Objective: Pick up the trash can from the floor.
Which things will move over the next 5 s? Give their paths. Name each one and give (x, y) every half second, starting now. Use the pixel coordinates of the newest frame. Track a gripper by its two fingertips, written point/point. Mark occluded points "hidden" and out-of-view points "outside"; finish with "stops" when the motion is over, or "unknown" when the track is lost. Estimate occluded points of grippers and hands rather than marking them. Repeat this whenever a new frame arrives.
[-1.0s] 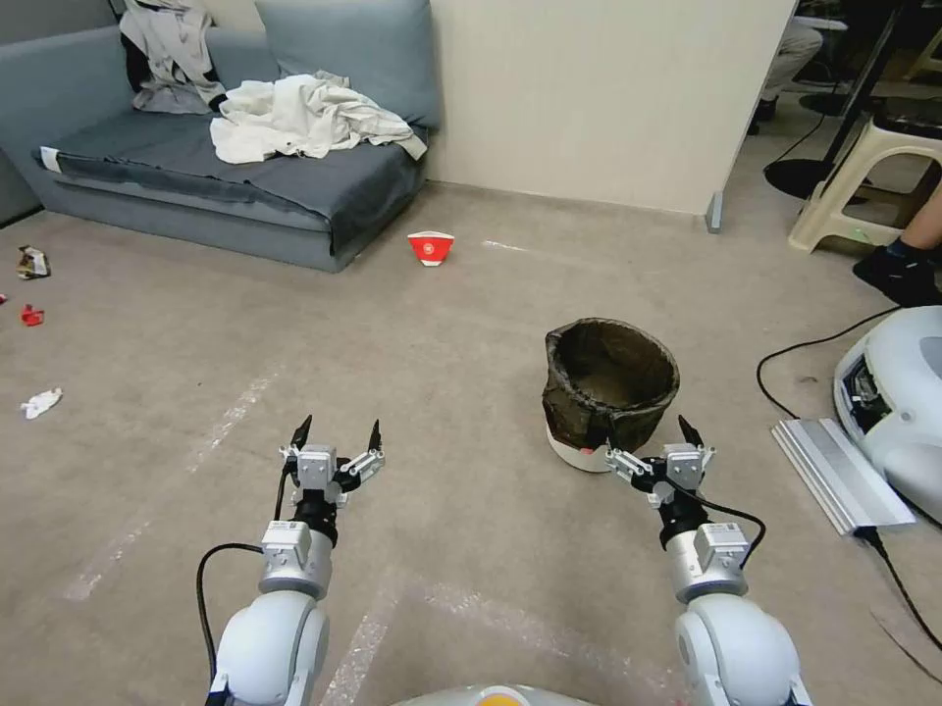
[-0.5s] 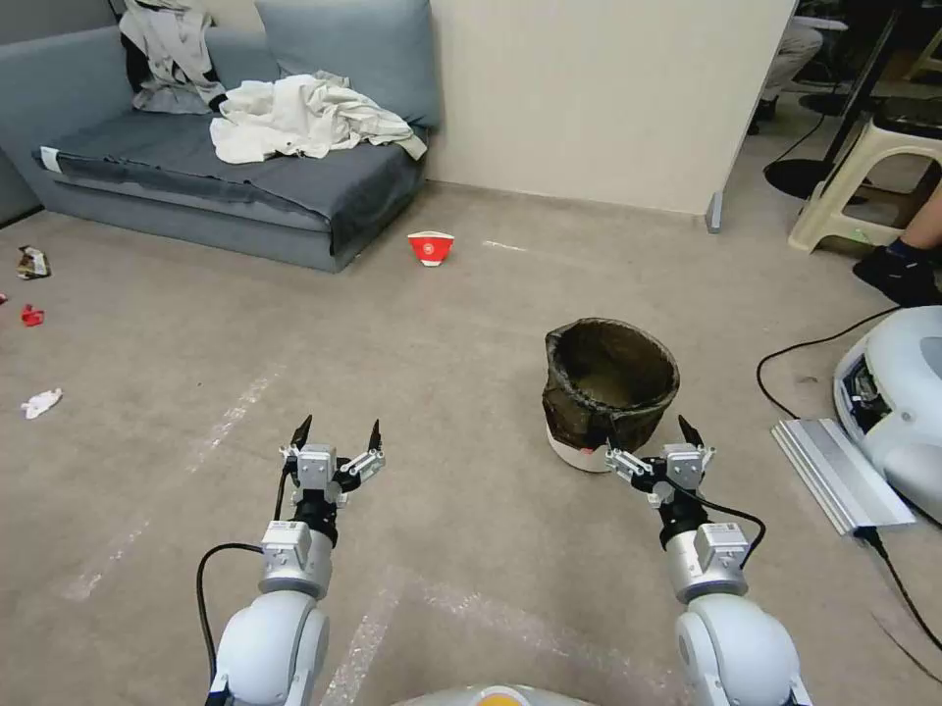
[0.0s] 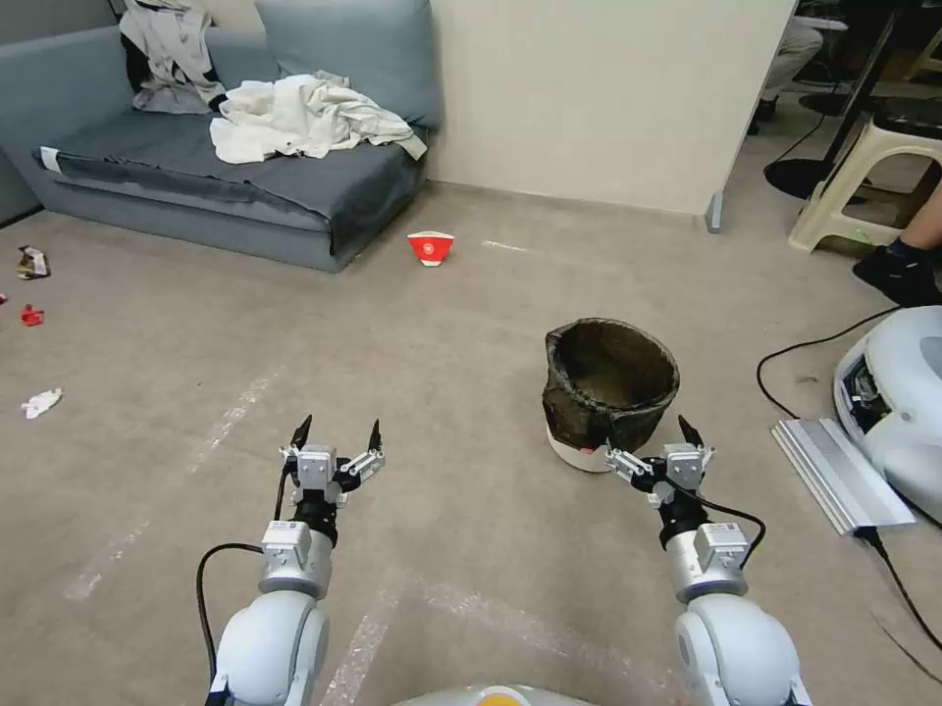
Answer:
trash can with black liner: (606, 393) (606, 393) (597, 391) (585, 389) (563, 385) (503, 380) (460, 381) (446, 392) (445, 423) (445, 463) (445, 490)
robot's left gripper: (313, 417)/(380, 420) (256, 405)/(335, 405) (180, 395)/(280, 391) (183, 397)/(282, 394) (185, 398)/(283, 394) (186, 401)/(282, 397) (185, 402)/(280, 397) (184, 399)/(280, 394) (188, 396)/(282, 392) (195, 395)/(286, 391) (251, 405)/(327, 406)
robot's right gripper: (679, 412)/(610, 415) (705, 399)/(626, 397) (726, 395)/(640, 389) (719, 398)/(635, 392) (719, 399)/(636, 393) (718, 402)/(635, 395) (719, 404)/(637, 396) (718, 406)/(635, 398) (713, 409)/(631, 401) (711, 411)/(630, 404) (706, 414)/(626, 409)

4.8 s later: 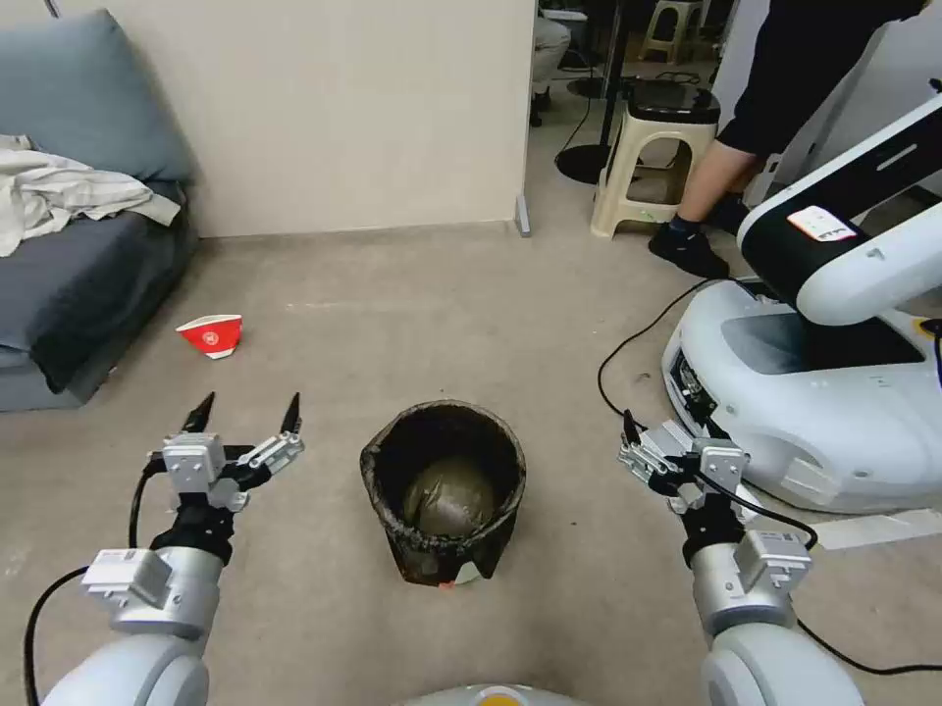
trash can with black liner: (445, 490) (445, 490) (445, 490) (445, 490) (445, 490) (445, 490) (445, 490) (447, 492) (449, 490) (448, 475) (447, 457)
robot's left gripper: (212, 394)/(299, 393) (276, 405)/(346, 408) (316, 411)/(380, 414) (352, 432)/(411, 439) (335, 453)/(394, 455) (347, 463)/(405, 465) (356, 469)/(404, 469) (375, 469)/(391, 468) (384, 467)/(387, 467) (392, 434)/(393, 434) (362, 415)/(363, 415)
robot's right gripper: (707, 413)/(627, 406) (699, 419)/(622, 413) (696, 424)/(621, 418) (691, 430)/(617, 423) (691, 436)/(618, 430) (687, 437)/(615, 430) (687, 438)/(614, 430) (684, 437)/(612, 430) (686, 437)/(613, 430) (695, 436)/(622, 429) (695, 436)/(621, 428)

